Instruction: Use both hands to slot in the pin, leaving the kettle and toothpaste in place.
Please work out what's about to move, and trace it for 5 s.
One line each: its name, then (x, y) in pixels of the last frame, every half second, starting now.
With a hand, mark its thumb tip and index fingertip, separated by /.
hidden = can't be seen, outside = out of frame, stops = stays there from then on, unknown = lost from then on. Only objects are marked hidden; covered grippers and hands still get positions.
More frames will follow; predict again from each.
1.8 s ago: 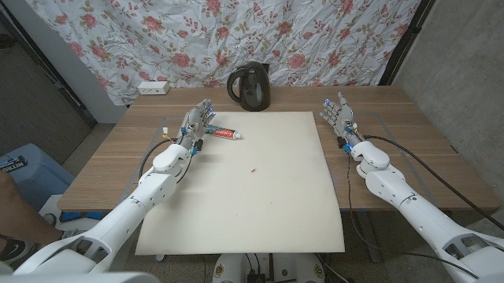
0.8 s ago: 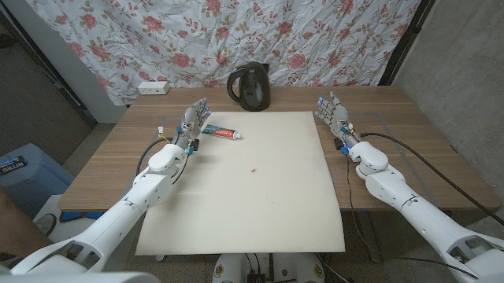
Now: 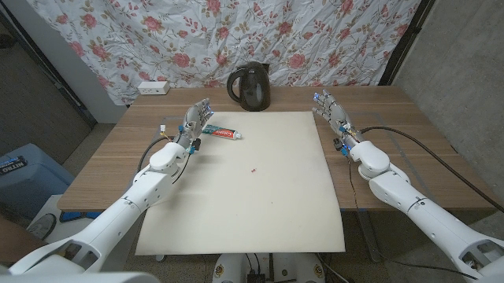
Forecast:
left robot hand: (213, 112)/(208, 99) (212, 112)/(208, 99) (210, 114)/(206, 101) (209, 116)/(204, 103) (207, 117)/(203, 104) (204, 116)/(199, 102) stops
right robot hand: (313, 108)/(315, 97) (310, 110)/(308, 98) (302, 112)/(297, 100) (287, 112)/(286, 102) (274, 117)/(276, 104) (266, 127)/(266, 108) (263, 137)/(259, 116) (262, 145)/(255, 123) (262, 151)/(252, 131) (262, 158)/(250, 138) (263, 162)/(251, 144)

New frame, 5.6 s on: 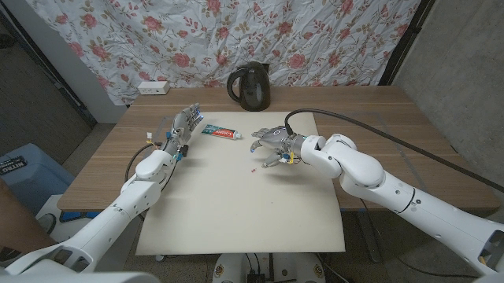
left robot hand: (202, 116)/(198, 104) (203, 118)/(198, 106) (203, 120)/(198, 108) (204, 122)/(198, 109) (204, 124)/(198, 110) (205, 125)/(198, 112) (203, 126)/(198, 114) stops
right robot hand: (263, 166)/(252, 151) (262, 169)/(251, 155) (261, 172)/(250, 159) (260, 173)/(249, 161) (259, 175)/(249, 164) (258, 177)/(249, 166) (258, 176)/(249, 167) (257, 175)/(250, 167) (256, 175)/(250, 167) (256, 174)/(252, 168) (257, 173)/(254, 170)

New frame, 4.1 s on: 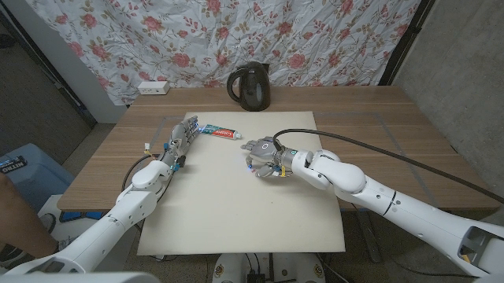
small red pin: (254, 171) (254, 171) (255, 171) (255, 171) (256, 171) (257, 171) (258, 170) (260, 166) (263, 160) (267, 154) (271, 148)
left robot hand: (201, 128)/(197, 116) (200, 128)/(196, 116) (200, 128)/(196, 116) (200, 128)/(196, 116) (201, 128)/(197, 116) (202, 128)/(197, 116) (204, 127)/(198, 114) (205, 126)/(200, 113) (207, 124)/(202, 110) (212, 122)/(210, 108) (219, 120)/(220, 108)
right robot hand: (256, 175)/(250, 167) (256, 174)/(252, 169) (257, 173)/(254, 170) (257, 173)/(255, 170) (257, 173)/(256, 170) (257, 173)/(257, 170) (259, 171)/(258, 168) (261, 167)/(260, 163) (264, 160)/(263, 157) (267, 155)/(267, 153) (271, 149)/(271, 146)

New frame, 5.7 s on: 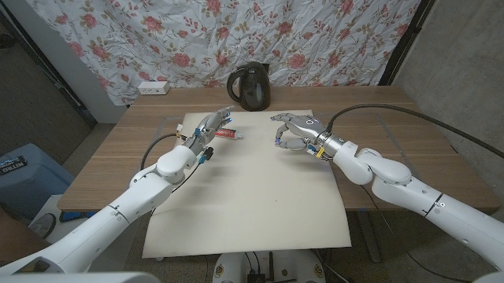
small red pin: (277, 145) (282, 143) (284, 140) (286, 137) (285, 137) (284, 136) (283, 135) (282, 135) (281, 134) (279, 134) (277, 136)
left robot hand: (230, 119)/(233, 107) (238, 121)/(243, 109) (242, 125)/(250, 114) (247, 128)/(256, 118) (252, 132)/(258, 124) (258, 137)/(260, 129) (260, 144)/(262, 137) (260, 151)/(262, 143) (258, 156)/(261, 148) stops
right robot hand: (277, 145)/(277, 142) (282, 143)/(283, 141) (284, 140)/(284, 138) (286, 138)/(286, 135) (284, 137)/(285, 134) (283, 136)/(284, 134) (282, 136)/(284, 134) (281, 135)/(283, 133) (280, 134)/(282, 132) (278, 135)/(280, 132) (276, 136)/(278, 133)

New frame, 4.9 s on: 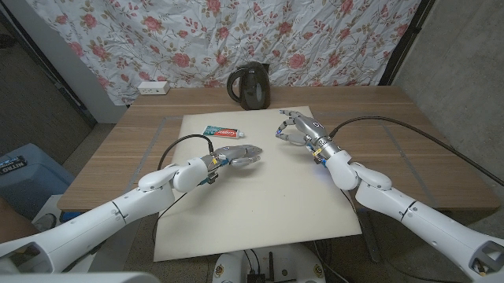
small red pin: (277, 135) (276, 138) (277, 139) (279, 141) (279, 144) (280, 146) (280, 148) stops
right robot hand: (276, 136)/(278, 133) (276, 138)/(277, 135) (277, 140)/(278, 137) (279, 142)/(279, 139) (279, 144)/(280, 142) (280, 146)/(280, 143) (280, 148)/(280, 145) (280, 150)/(280, 147) stops

